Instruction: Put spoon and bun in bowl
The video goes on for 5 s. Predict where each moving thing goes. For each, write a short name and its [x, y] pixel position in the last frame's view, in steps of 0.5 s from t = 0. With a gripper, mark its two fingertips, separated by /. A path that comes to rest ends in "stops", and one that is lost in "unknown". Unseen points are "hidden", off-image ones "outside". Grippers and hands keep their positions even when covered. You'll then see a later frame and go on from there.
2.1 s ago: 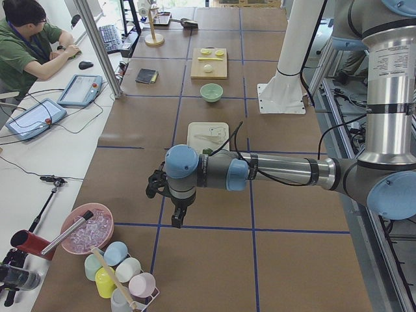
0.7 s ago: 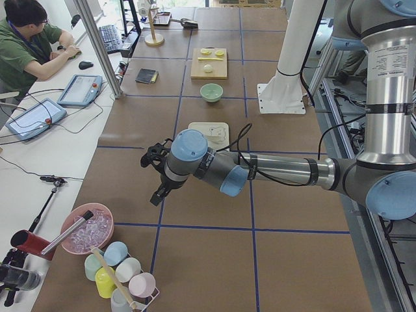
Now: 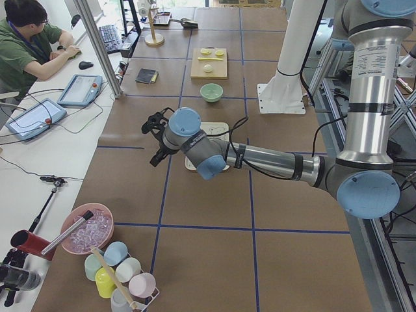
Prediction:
white spoon: [210, 138] [210, 138] [210, 138] [210, 138] [210, 138] [210, 138] [210, 137] [210, 133] [208, 118] [206, 103] [206, 95]
robot's left gripper: [156, 164]/[171, 148] [168, 139]/[180, 126] [182, 137]/[191, 125] [192, 139]/[198, 128] [197, 140]/[202, 131] [199, 142]/[203, 133] [199, 141]/[201, 136] [199, 137]/[199, 136] [197, 124]/[197, 123] [195, 101]/[195, 100] [203, 96]/[203, 95]

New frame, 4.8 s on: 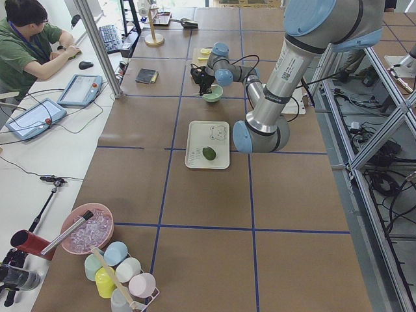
robot's left gripper: [201, 96]/[200, 95] [204, 98]/[202, 93] [199, 99]/[200, 87] [162, 116]/[173, 108] [141, 166]/[156, 152] [154, 209]/[163, 187] [161, 212]/[169, 189] stops
robot's right gripper: [198, 1]/outside [198, 1]/outside [197, 1]/outside [197, 3]/outside [196, 7]/[193, 3] [200, 23]/[197, 18] [202, 49]/[200, 42] [205, 66]/[203, 59] [208, 71]/[206, 65] [207, 69]/[207, 68] [206, 70]/[206, 70]

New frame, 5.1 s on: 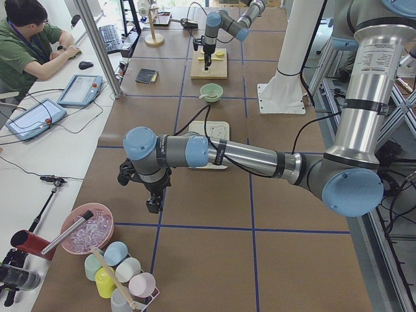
white bun: [207, 67] [209, 80] [210, 90] stops
robot's left gripper: [160, 209]/[168, 187] [160, 209]/[168, 186] [159, 208]/[167, 186] [159, 208]/[167, 186] [159, 208]/[168, 186] [161, 209]/[169, 187] [177, 217]/[185, 194] [180, 221]/[188, 198] stops
robot's right gripper: [206, 71]/[206, 70] [206, 82]/[206, 82] [210, 90]/[210, 90] [209, 91]/[209, 84] [194, 64]/[193, 56] [183, 24]/[179, 17] [191, 4]/outside [202, 2]/outside [206, 3]/outside stops

